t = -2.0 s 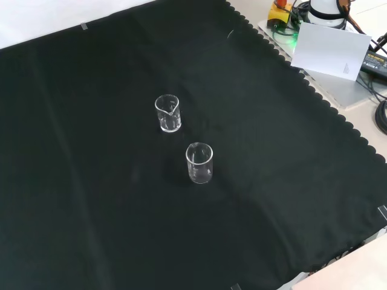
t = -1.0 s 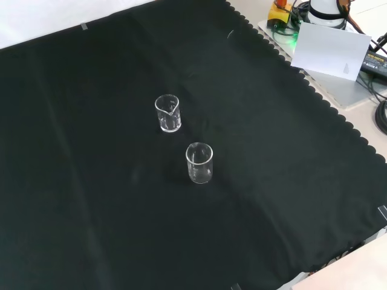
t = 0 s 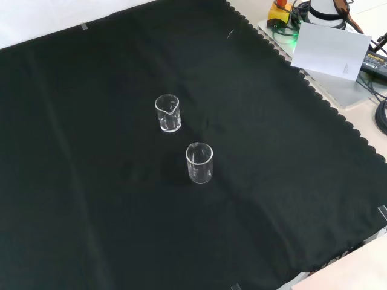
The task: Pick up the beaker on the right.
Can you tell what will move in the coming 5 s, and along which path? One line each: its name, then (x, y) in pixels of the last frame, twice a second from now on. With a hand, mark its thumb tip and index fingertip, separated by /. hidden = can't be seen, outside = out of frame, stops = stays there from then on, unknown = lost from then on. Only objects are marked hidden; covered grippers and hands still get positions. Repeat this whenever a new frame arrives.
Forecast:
white five-fingered robot hand: outside outside (174, 33)/(132, 26) (176, 46)/(134, 43) (177, 60)/(136, 60) (178, 72)/(137, 74) (179, 81)/(137, 84) (178, 85)/(137, 89) (178, 91)/(137, 95) (180, 94)/(140, 101) (183, 97)/(144, 104)

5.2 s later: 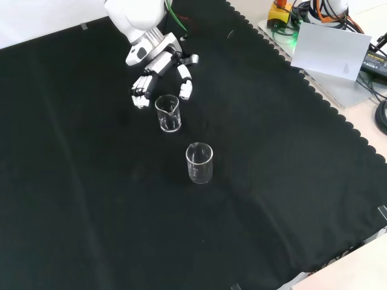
clear glass beaker with liquid: (169, 114) (169, 114) (169, 114) (170, 114) (171, 114) (171, 114) (171, 114) (173, 114) (174, 112) (171, 105) (171, 93)
white five-fingered robot hand: (184, 97)/(146, 105) (187, 101)/(149, 109) (189, 105)/(152, 112) (189, 107)/(153, 115) (189, 109)/(154, 117) (188, 111)/(154, 119) (188, 112)/(154, 121) (189, 115)/(160, 124) (189, 115)/(164, 125) (187, 112)/(161, 119) (187, 101)/(161, 108)

